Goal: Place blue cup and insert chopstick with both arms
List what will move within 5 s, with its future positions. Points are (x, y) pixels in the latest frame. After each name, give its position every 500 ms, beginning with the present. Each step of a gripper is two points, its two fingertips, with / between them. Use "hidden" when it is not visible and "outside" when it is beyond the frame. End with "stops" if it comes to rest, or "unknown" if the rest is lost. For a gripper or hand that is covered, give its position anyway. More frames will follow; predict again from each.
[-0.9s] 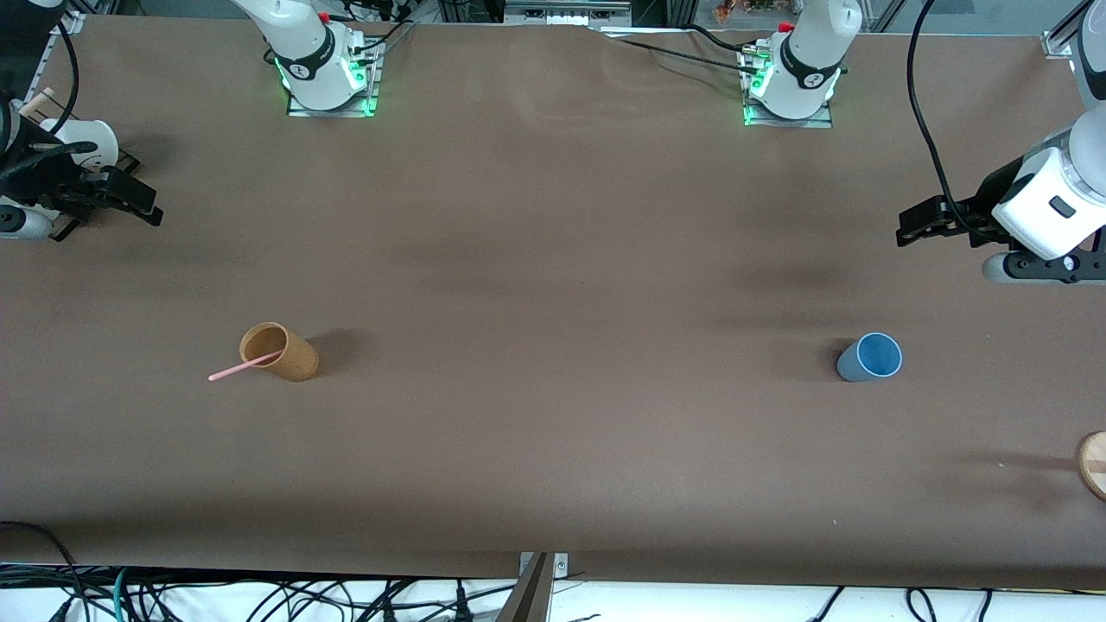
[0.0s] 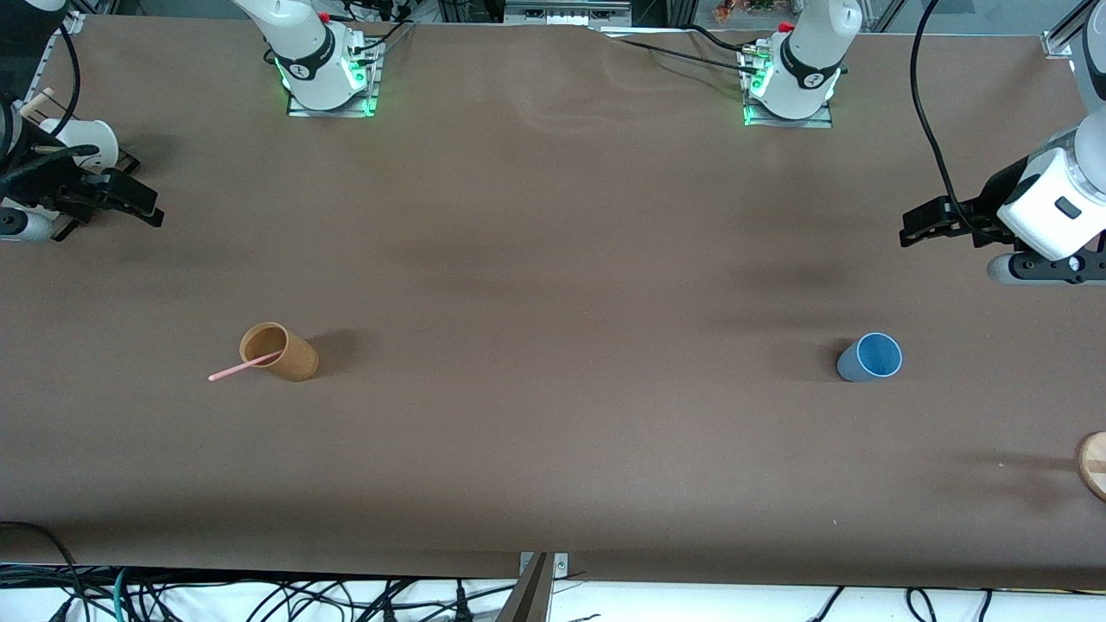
blue cup: (869, 358) (869, 358) (869, 358) (869, 358) (869, 358) hidden hidden (869, 358) (869, 358) (846, 354) (758, 341)
pink chopstick: (249, 365) (249, 365) (249, 365) (249, 365) (249, 365) (249, 365) (249, 365) (249, 365) (249, 365) (244, 363) (223, 355)
robot's left gripper: (903, 239)/(970, 240) (902, 240)/(969, 240) (902, 240)/(969, 241) (894, 243)/(960, 244) (853, 284)/(913, 285) (811, 338)/(867, 342) (820, 347)/(872, 351) (826, 353)/(876, 357) (831, 358)/(866, 361) (846, 360)/(849, 360) (784, 353)/(787, 353)
robot's right gripper: (92, 217)/(157, 221) (92, 217)/(157, 221) (92, 217)/(157, 221) (94, 218)/(160, 222) (112, 236)/(176, 239) (152, 284)/(210, 287) (198, 351)/(248, 355) (217, 359)/(257, 365) (229, 363)/(256, 367) (235, 365)/(247, 367) (234, 369)/(238, 370)

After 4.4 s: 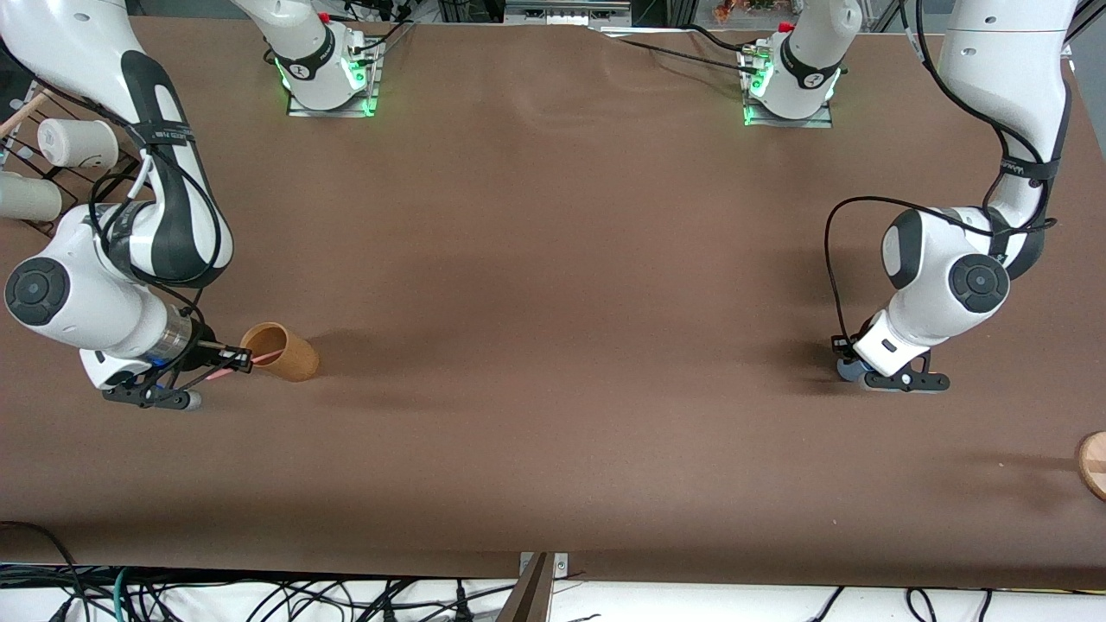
blue cup: (869, 358) (781, 344) (693, 331) (605, 317) (590, 321) stops
pink chopstick: (249, 365) (229, 357) (208, 350) (188, 343) (249, 325) (300, 313) (352, 305) (433, 294) (522, 293) (558, 306) (558, 323)
robot's left gripper: (844, 360)/(851, 360) (816, 356)/(818, 356) (657, 314)/(660, 315) (573, 310)/(576, 310) (562, 326)/(565, 326) (546, 324)/(569, 324) (608, 334)/(665, 324) (778, 326)/(840, 317) (854, 314)/(917, 313) (884, 315)/(947, 314) (963, 284)/(1026, 288)
robot's right gripper: (235, 365)/(247, 367) (238, 367)/(242, 368) (213, 372)/(217, 373) (173, 349)/(178, 350) (232, 322)/(237, 324) (286, 317)/(291, 320) (329, 305)/(334, 308) (434, 299)/(438, 303) (511, 286)/(515, 289) (540, 296)/(543, 299) (537, 283)/(563, 302)

